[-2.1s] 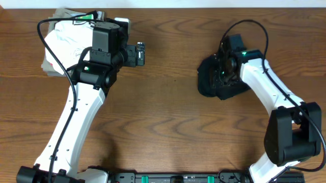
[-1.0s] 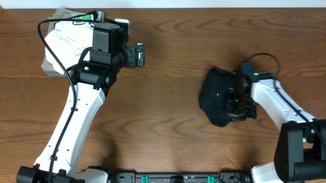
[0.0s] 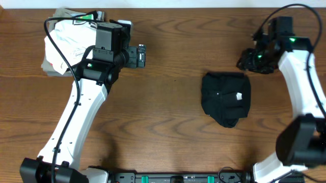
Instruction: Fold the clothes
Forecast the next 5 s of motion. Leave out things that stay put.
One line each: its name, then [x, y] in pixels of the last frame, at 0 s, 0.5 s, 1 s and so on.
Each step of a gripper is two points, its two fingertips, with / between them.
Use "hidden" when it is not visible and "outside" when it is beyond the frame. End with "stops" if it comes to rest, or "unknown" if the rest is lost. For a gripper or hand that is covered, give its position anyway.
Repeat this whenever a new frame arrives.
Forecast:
black folded garment: [226, 98] [226, 98] [226, 98] [226, 95] [227, 91] [227, 88] [227, 88] [226, 86] [224, 81] [177, 54] [173, 55]
robot's left gripper: [115, 47]/[142, 50] [115, 47]/[142, 50] [115, 47]/[142, 50] [115, 46]/[142, 50] [115, 46]/[142, 50] [119, 48]/[145, 52] [198, 63]/[218, 79] [218, 75]/[235, 92] [200, 69]/[218, 81] [152, 50]/[172, 56] [162, 36]/[184, 43]
robot's right gripper: [236, 65]/[248, 68] [222, 74]/[235, 70] [209, 79]/[215, 72] [215, 68]/[215, 68] [221, 68]/[228, 66] [250, 58]/[261, 61] [274, 53]/[288, 60] [276, 51]/[290, 58] [272, 51]/[286, 57] stops

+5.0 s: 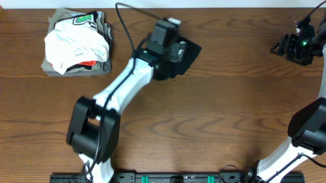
black folded garment: [173, 55] [171, 54] [170, 54] [168, 53] [144, 26] [105, 15] [69, 10] [71, 18] [77, 30] [78, 37] [77, 39]
robot's left gripper: [162, 36]/[184, 43] [178, 58]/[196, 68] [177, 57]/[194, 67] [179, 57]/[180, 58] [146, 15]/[147, 15] [104, 0]/[105, 1] outside [70, 7]/[71, 9] [77, 47]/[78, 48] [67, 41]/[81, 62] [29, 10]/[65, 13]
robot's right gripper: [271, 50]/[285, 57] [270, 52]/[284, 58] [265, 51]/[280, 57] [265, 51]/[280, 57] [262, 51]/[277, 57] [258, 51]/[273, 56] [254, 50]/[269, 54] [244, 47]/[259, 50] [243, 44]/[260, 47] stops

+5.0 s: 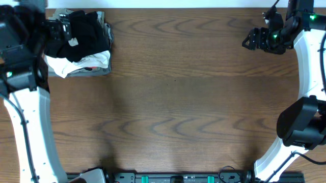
robot's left gripper: [29, 10]/[65, 13] [51, 10]/[77, 2] [62, 36]/[83, 26] [64, 42]/[84, 32] [34, 33]/[61, 17] [34, 54]/[63, 39] stops
robot's right gripper: [243, 44]/[260, 48] [243, 44]/[260, 47] [243, 44]/[260, 48] [243, 44]/[260, 48] [243, 42]/[261, 45] [249, 30]/[273, 32] [260, 14]/[293, 8] [270, 21]/[306, 19] [261, 62]/[297, 59] [243, 96]/[273, 94] [235, 104]/[263, 100]

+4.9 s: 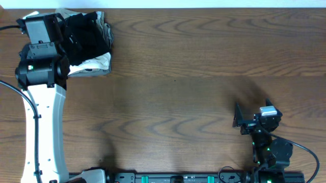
robot's left gripper: [34, 55]/[63, 40] [34, 55]/[63, 40] [34, 55]/[63, 40] [36, 59]/[65, 44] [56, 71]/[82, 56] [82, 99]/[104, 89] [86, 108]/[110, 102] stops

